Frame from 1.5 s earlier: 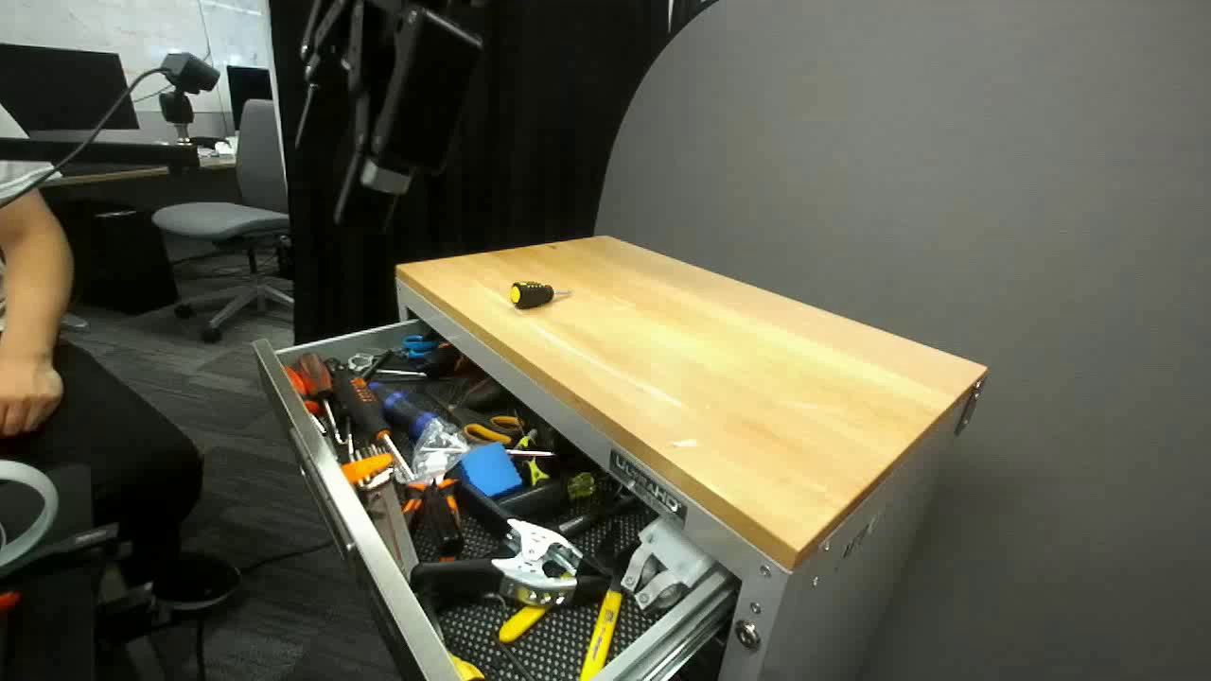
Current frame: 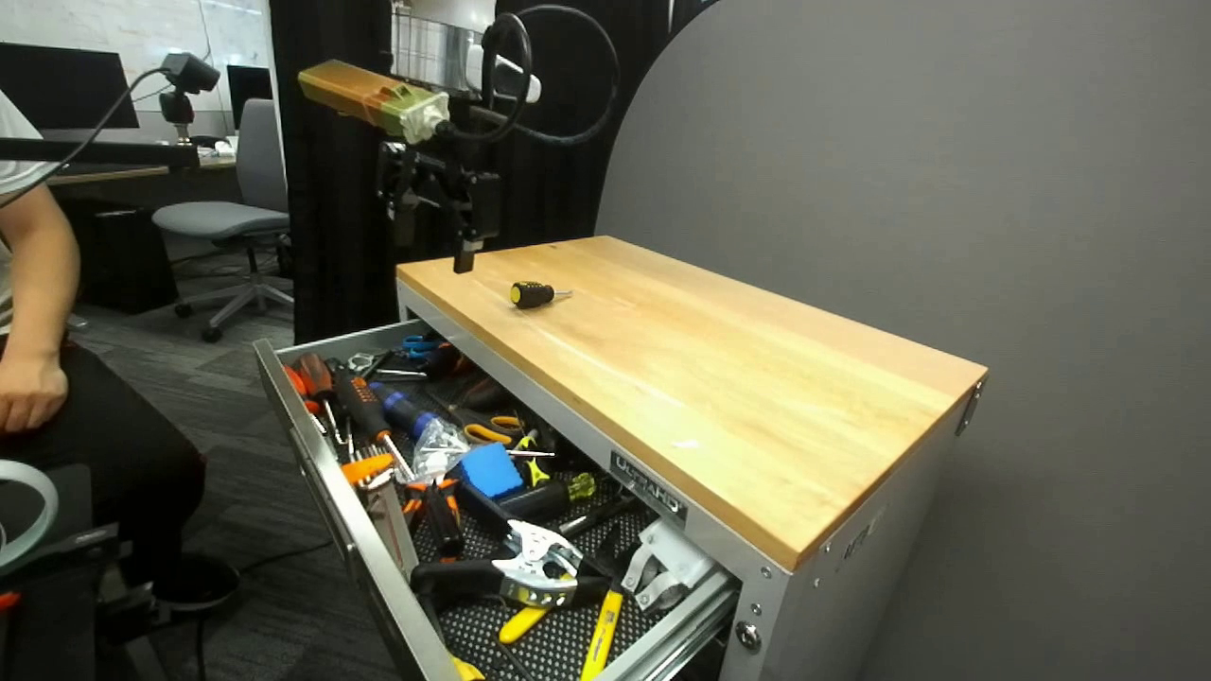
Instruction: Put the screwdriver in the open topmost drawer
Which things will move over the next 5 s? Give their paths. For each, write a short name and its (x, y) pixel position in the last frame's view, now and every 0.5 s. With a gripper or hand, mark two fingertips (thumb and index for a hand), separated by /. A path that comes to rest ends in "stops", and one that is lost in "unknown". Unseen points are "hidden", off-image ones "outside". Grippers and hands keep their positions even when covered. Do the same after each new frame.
stubby black and yellow screwdriver: (537, 295) (537, 295) (537, 295) (537, 295) (547, 287) (577, 293) (583, 335) (471, 361) (397, 381) (387, 381) (419, 375)
human hand: (0, 411)/(0, 435) (0, 404)/(1, 429) (0, 398)/(2, 423) (0, 387)/(0, 410) (0, 384)/(0, 407) (0, 391)/(0, 415) stops
gripper: (464, 272)/(407, 248) (504, 272)/(452, 252) (521, 294)/(473, 270) (532, 307)/(487, 286) (542, 296)/(521, 291) (573, 301)/(552, 296) (567, 343)/(547, 336) (451, 364)/(434, 350) (377, 387)/(359, 371) (376, 394)/(353, 381) (418, 376)/(389, 365)

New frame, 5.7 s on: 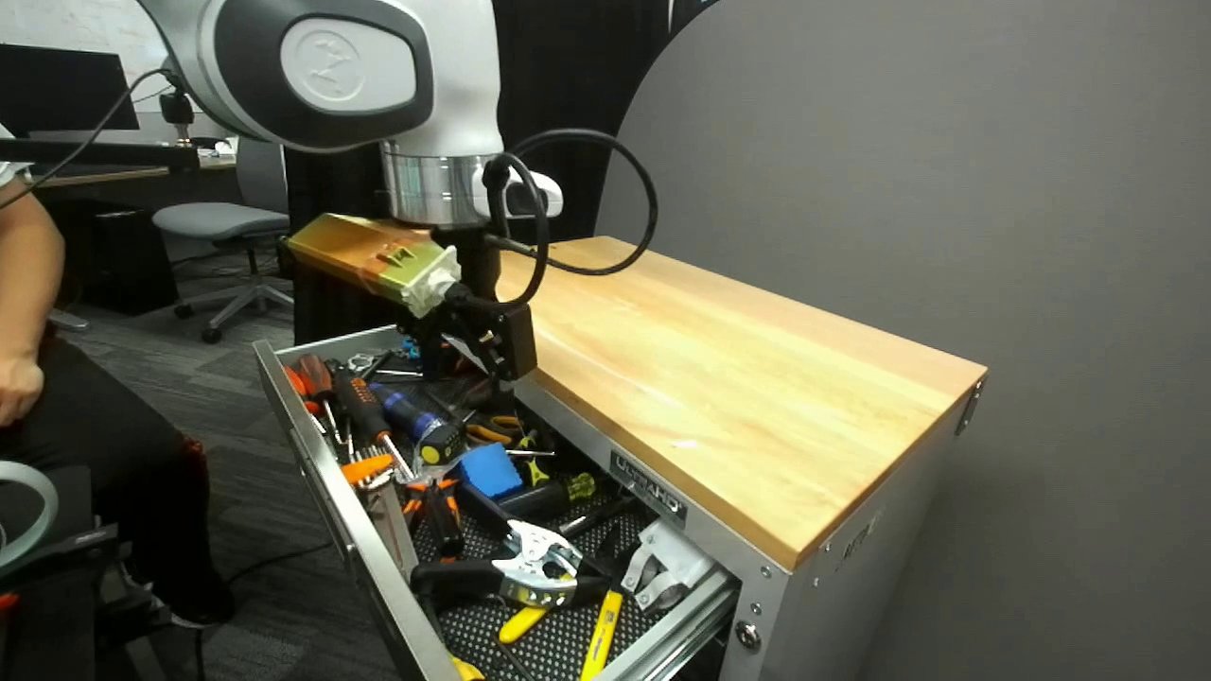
wide metal tool drawer: (482, 503) (482, 503) (482, 503) (482, 503) (484, 502) (493, 499) (514, 491) (530, 483) (543, 476) (552, 473) (552, 473)
gripper: (502, 408)/(437, 381) (478, 541)/(433, 474) (397, 647)/(379, 548) outside/(347, 599) outside/(344, 656) (389, 653)/(386, 637) (427, 632)/(423, 618) (490, 582)/(485, 571) (536, 529)/(529, 520) (571, 481)/(563, 474) (574, 410)/(565, 403)

